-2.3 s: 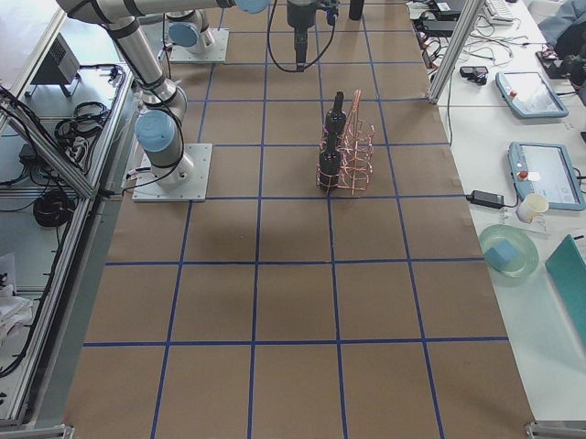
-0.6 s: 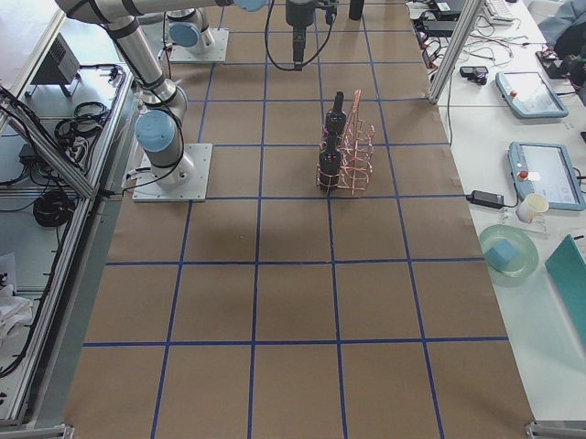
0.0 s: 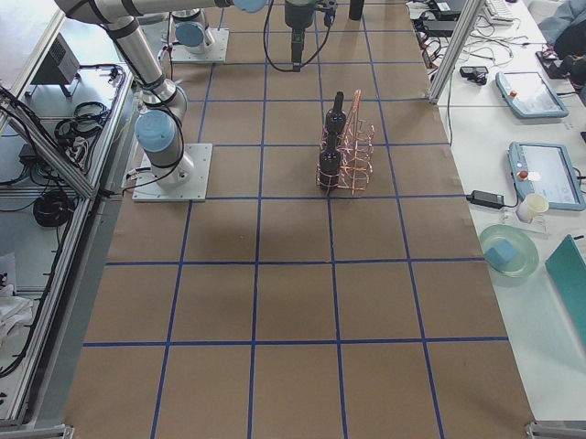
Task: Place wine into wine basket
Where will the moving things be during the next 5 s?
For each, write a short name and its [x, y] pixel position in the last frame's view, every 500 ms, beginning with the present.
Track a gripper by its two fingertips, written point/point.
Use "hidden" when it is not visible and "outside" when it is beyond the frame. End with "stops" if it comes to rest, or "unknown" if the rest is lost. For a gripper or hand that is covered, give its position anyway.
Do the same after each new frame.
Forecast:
dark wine bottle: [356, 3] [356, 3] [356, 3] [356, 3] [356, 3] [356, 3] [356, 3] [356, 3] [355, 5] [354, 11] [352, 16]

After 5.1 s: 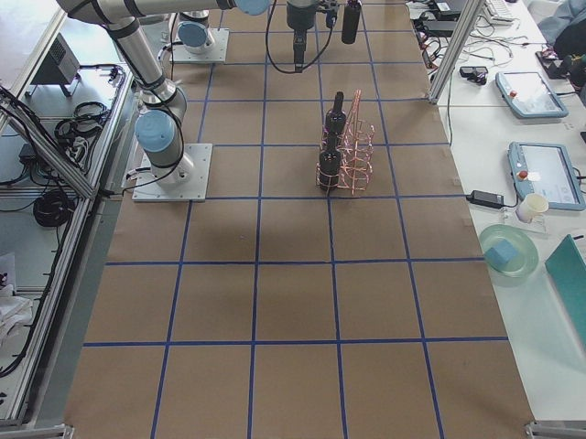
dark wine bottle: [352, 17] [338, 38] [329, 49] [323, 52] [318, 56] [314, 58] stops
robot's left gripper: outside [338, 14]/[340, 18] [326, 29]/[327, 34] [318, 29]/[319, 34] [318, 32]/[319, 37] [312, 26]/[315, 35] outside/[325, 4] outside outside outside outside
robot's right gripper: [300, 55]/[298, 74] [300, 55]/[298, 74] [298, 56]/[297, 75] [297, 57]/[295, 76] [297, 57]/[295, 76] [296, 58]/[294, 76] [296, 55]/[294, 73] [301, 36]/[298, 52] [300, 19]/[297, 34] [302, 20]/[298, 35] [308, 24]/[305, 39]

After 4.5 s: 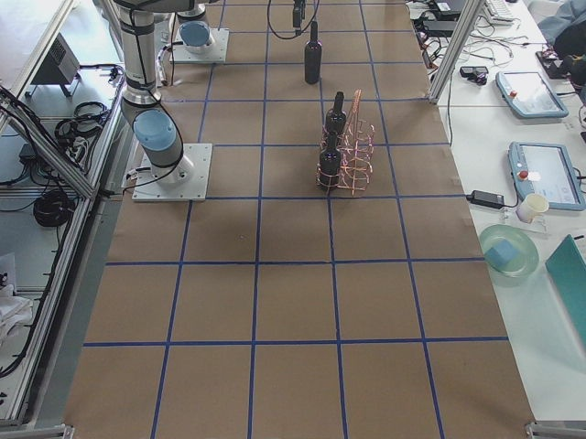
dark wine bottle: [312, 58] [312, 58] [312, 58] [312, 58] [312, 58] [312, 58] [312, 58] [313, 60] [314, 62] [321, 77] [329, 95]
robot's right gripper: [302, 20]/[298, 35] [308, 24]/[305, 39] [312, 28]/[309, 42] [315, 31]/[312, 44] [316, 32]/[313, 43] [315, 33]/[313, 42] [314, 35]/[313, 40] [314, 30]/[312, 35] [318, 33]/[317, 39] [312, 51]/[311, 57] [328, 75]/[326, 82]

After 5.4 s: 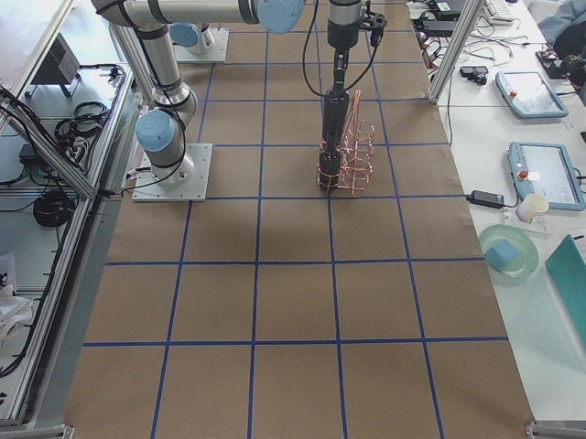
dark wine bottle: [335, 108] [337, 115] [339, 122] [339, 127] [338, 131] [337, 135] [336, 139] [334, 143] stops
robot's right gripper: [340, 83]/[339, 90] [345, 93]/[344, 101] [347, 99]/[346, 107] [346, 99]/[345, 106] [345, 102]/[344, 109] [345, 107]/[345, 114] [342, 115]/[341, 122] [340, 119]/[339, 126] [339, 121]/[338, 128] [340, 90]/[336, 108] [319, 47]/[313, 64]

